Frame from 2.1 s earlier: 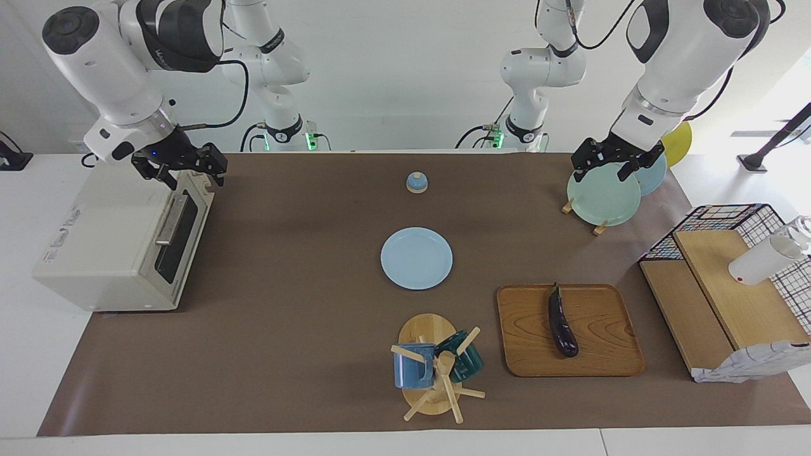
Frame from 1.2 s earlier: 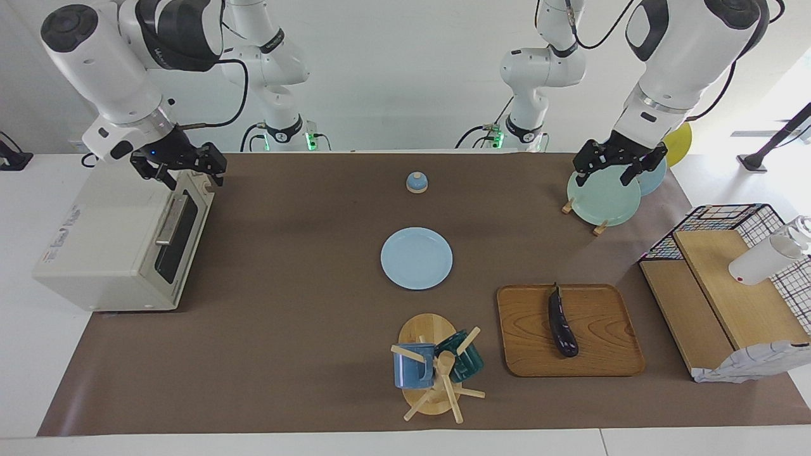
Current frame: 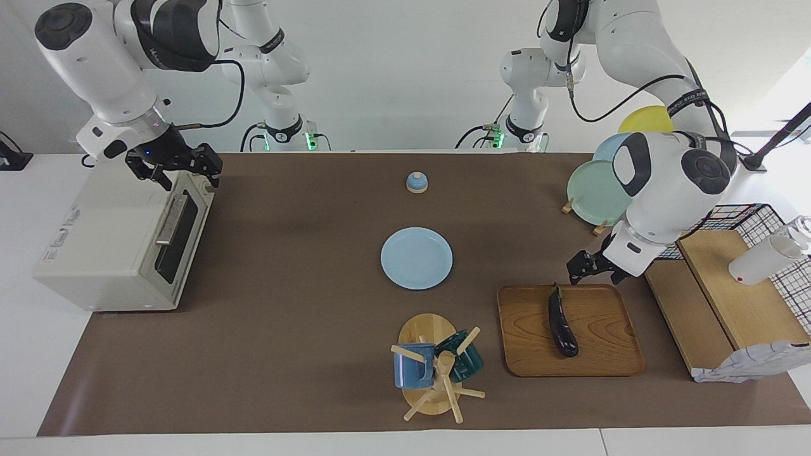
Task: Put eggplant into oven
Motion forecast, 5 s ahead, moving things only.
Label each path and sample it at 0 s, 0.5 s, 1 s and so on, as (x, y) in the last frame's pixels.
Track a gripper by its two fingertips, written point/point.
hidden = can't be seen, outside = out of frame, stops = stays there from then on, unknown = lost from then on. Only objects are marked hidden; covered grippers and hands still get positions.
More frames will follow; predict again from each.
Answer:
dark purple eggplant: (561, 323) (561, 323) (561, 323) (562, 323) (569, 319) (542, 272) (435, 246) (416, 245) stops
oven door with glass window: (179, 238) (179, 238) (179, 238) (179, 238) (179, 238) (179, 238) (179, 238) (179, 238) (188, 239) (203, 244) (215, 250)
robot's left gripper: (576, 283)/(615, 282) (562, 322)/(599, 322) (554, 336)/(591, 336) (551, 333)/(579, 333) (560, 326)/(575, 327) (526, 281)/(540, 279) (429, 256)/(442, 256) (406, 255)/(420, 255) (407, 258)/(420, 258) (409, 258)/(440, 258) (500, 244)/(536, 244)
robot's right gripper: (170, 187)/(214, 184) (170, 187)/(214, 184) (167, 191)/(209, 189) (184, 200)/(193, 199) (175, 210)/(176, 210) (175, 214)/(176, 214) (167, 220)/(167, 220) (169, 220)/(170, 220) (200, 227)/(200, 227) (234, 251)/(234, 251) (248, 261)/(248, 261)

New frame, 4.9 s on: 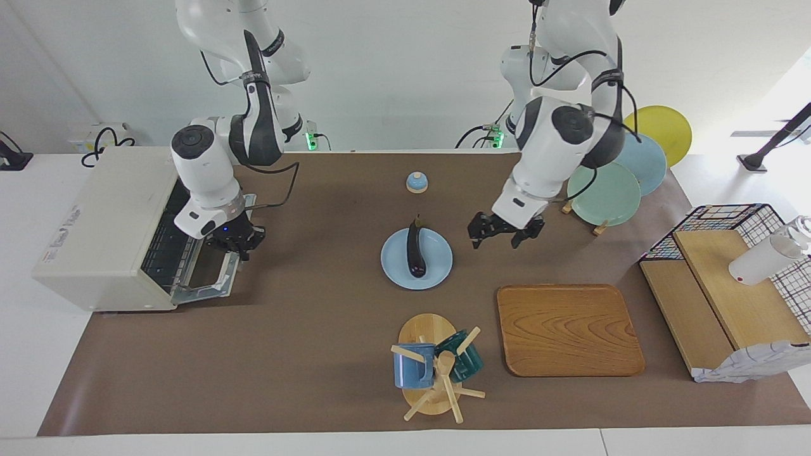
dark purple eggplant: (416, 250) (416, 250) (416, 250) (416, 250) (416, 250) (416, 250) (416, 250) (416, 250) (416, 248) (408, 246) (353, 241)
light blue plate: (416, 257) (416, 257) (416, 257) (416, 257) (416, 257) (416, 257) (416, 257) (416, 257) (417, 257) (407, 254) (353, 246)
robot's left gripper: (474, 249)/(510, 248) (568, 216)/(606, 215) (575, 187)/(615, 187) stops
robot's right gripper: (244, 258)/(245, 258) (253, 267)/(253, 267) (254, 268)/(254, 268) (264, 271)/(264, 271) (302, 271)/(314, 269) (354, 257)/(392, 253) (429, 250)/(465, 248) (443, 251)/(472, 250) (445, 257)/(459, 256) (445, 255)/(446, 255) (389, 248)/(390, 248)

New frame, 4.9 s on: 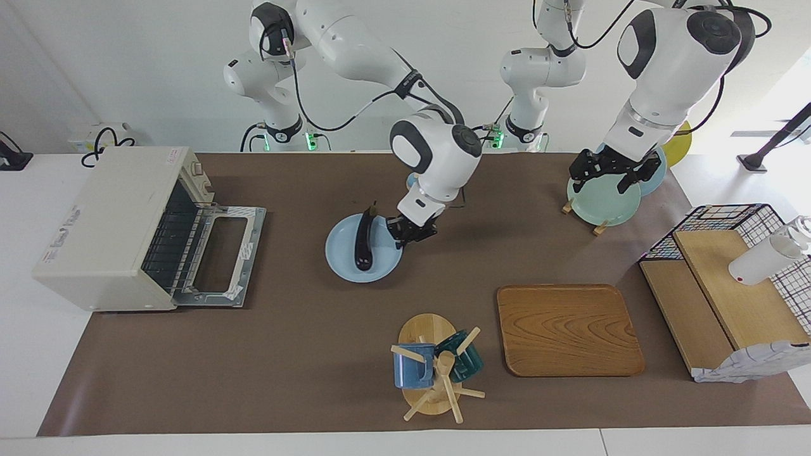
dark purple eggplant: (364, 241) (265, 243) (207, 238) (168, 238) (162, 239) (168, 235) (178, 235) stops
light blue plate: (364, 247) (264, 240) (214, 236) (182, 236) (174, 237) (173, 235) (181, 234) stops
robot's right gripper: (398, 248)/(399, 248) (299, 238)/(300, 238) (252, 222)/(253, 222) (214, 227)/(215, 227) (206, 232)/(207, 232) (205, 230)/(214, 230) (214, 229)/(223, 228) (255, 240)/(255, 240) (261, 255)/(261, 255) stops

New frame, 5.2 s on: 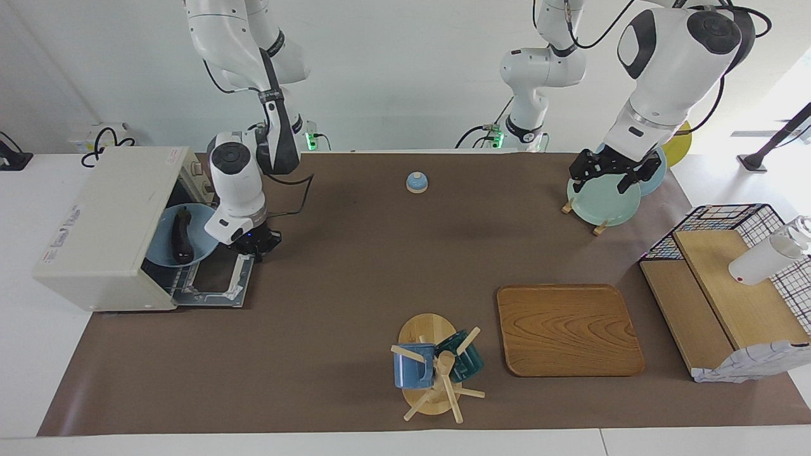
dark purple eggplant: (181, 236) (176, 234) (160, 232) hidden hidden hidden hidden hidden hidden hidden hidden
light blue plate: (184, 234) (179, 233) (162, 232) (148, 232) stops
oven door with glass window: (221, 256) (217, 253) (199, 242) (184, 238) stops
robot's right gripper: (259, 260)/(259, 260) (254, 254)/(255, 254) (224, 235)/(225, 235) (195, 225)/(195, 225) (175, 216)/(175, 215) (171, 198)/(180, 197) (184, 192)/(226, 188) (181, 190)/(225, 186) (175, 187)/(220, 184) stops

